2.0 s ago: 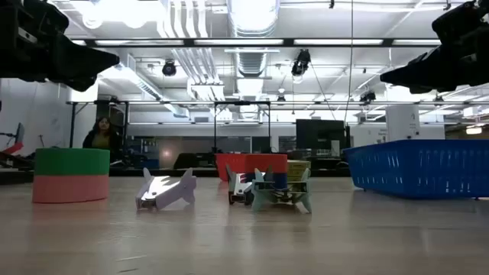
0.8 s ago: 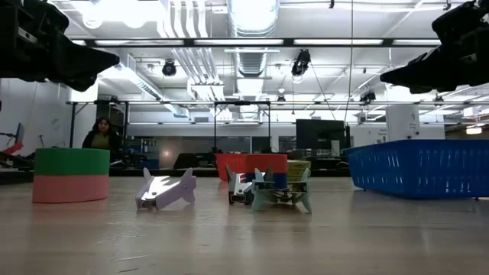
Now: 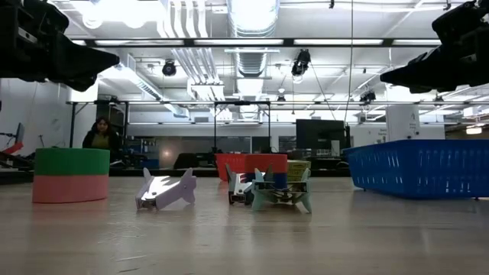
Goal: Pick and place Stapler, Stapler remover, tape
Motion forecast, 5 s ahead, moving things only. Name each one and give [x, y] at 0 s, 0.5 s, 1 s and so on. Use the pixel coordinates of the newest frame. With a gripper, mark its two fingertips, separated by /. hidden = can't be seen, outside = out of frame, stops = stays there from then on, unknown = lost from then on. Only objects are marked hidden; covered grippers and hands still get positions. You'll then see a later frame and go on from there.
robot's right gripper: [381, 79]/[381, 79] [378, 40]/[378, 40] [347, 64]/[347, 64] [294, 74]/[296, 77] [287, 122]/[293, 121] [289, 156]/[295, 154] [287, 159]/[294, 158] [288, 160]/[295, 159] [290, 162]/[296, 161] [292, 164]/[299, 163] [295, 167]/[301, 165]

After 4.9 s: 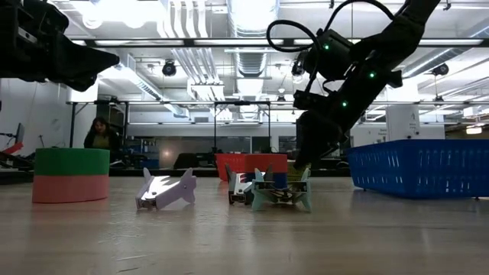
small yellow staple box: [299, 164] [296, 160] [293, 156] [262, 122] hidden hidden hidden hidden hidden hidden hidden
robot's right gripper: [296, 168]/[302, 166] [296, 166]/[298, 165] [288, 158]/[290, 157] [259, 122]/[262, 121] [240, 132]/[243, 132] [242, 160]/[244, 158] [243, 160]/[247, 158] [245, 162]/[250, 159] [247, 147]/[251, 146] [255, 125]/[259, 127] [280, 144]/[285, 146]

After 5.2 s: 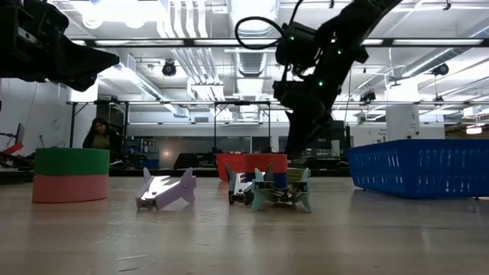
small yellow staple box: [298, 173] [298, 173] [298, 173] [298, 173] [298, 173] [297, 172] [297, 171] [275, 147] [242, 115] [241, 152] hidden
robot's right gripper: [288, 155]/[294, 155] [285, 161]/[294, 162] [287, 166]/[295, 166] [287, 169]/[295, 169] [287, 170]/[295, 170] [290, 175]/[296, 174] [290, 173]/[294, 173] [272, 135]/[276, 135] [239, 116]/[242, 115] [238, 153]/[241, 152] [239, 158]/[242, 156]

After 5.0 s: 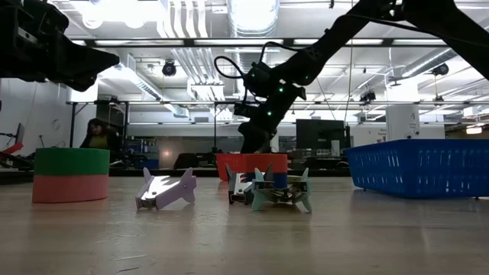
small yellow staple box: [298, 180] [298, 180] [298, 180] [298, 180] [298, 180] [298, 180] [298, 180] [297, 179] [292, 170] [276, 147] [263, 133]
robot's right gripper: [239, 158]/[242, 156] [239, 156]/[244, 154] [250, 137]/[255, 138] [269, 140]/[273, 142] [288, 166]/[293, 167] [287, 177]/[293, 177] [288, 180]/[293, 180] [286, 178]/[290, 178] [280, 169]/[283, 170] [270, 147]/[272, 149] [251, 122]/[253, 125]

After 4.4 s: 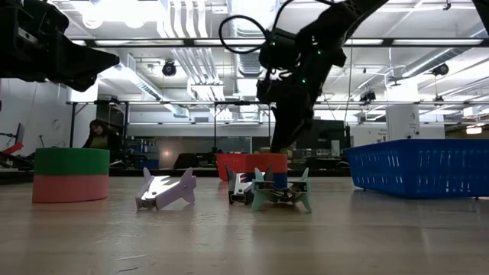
small yellow staple box: [279, 150] [266, 136] [253, 121] [247, 115] [246, 121] [242, 134] hidden hidden hidden hidden hidden
robot's right gripper: [273, 151]/[275, 153] [253, 126]/[255, 128] [246, 114]/[248, 116] [244, 111]/[247, 112] [243, 120]/[245, 120] [239, 137]/[242, 138] [241, 152]/[244, 152] [242, 158]/[244, 158] [241, 158]/[244, 158] [242, 148]/[245, 148] [245, 144]/[247, 145]

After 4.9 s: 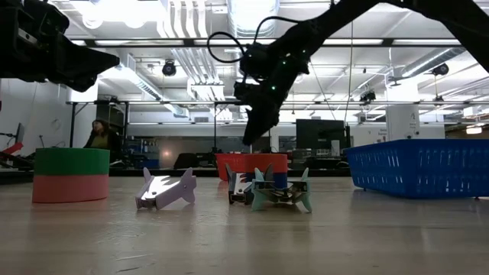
red tape roll: [266, 163] [266, 163] [266, 163] [266, 163] [266, 163] [267, 163] [274, 150] [305, 112] hidden hidden hidden
robot's right gripper: [244, 143]/[246, 144] [256, 148]/[257, 150] [256, 145]/[256, 148] [260, 146]/[258, 149] [266, 158]/[264, 160] [263, 158]/[263, 159] [271, 146]/[270, 147] [303, 112]/[303, 114] [362, 119]/[362, 120] [389, 144]/[389, 145] [388, 156]/[388, 156]

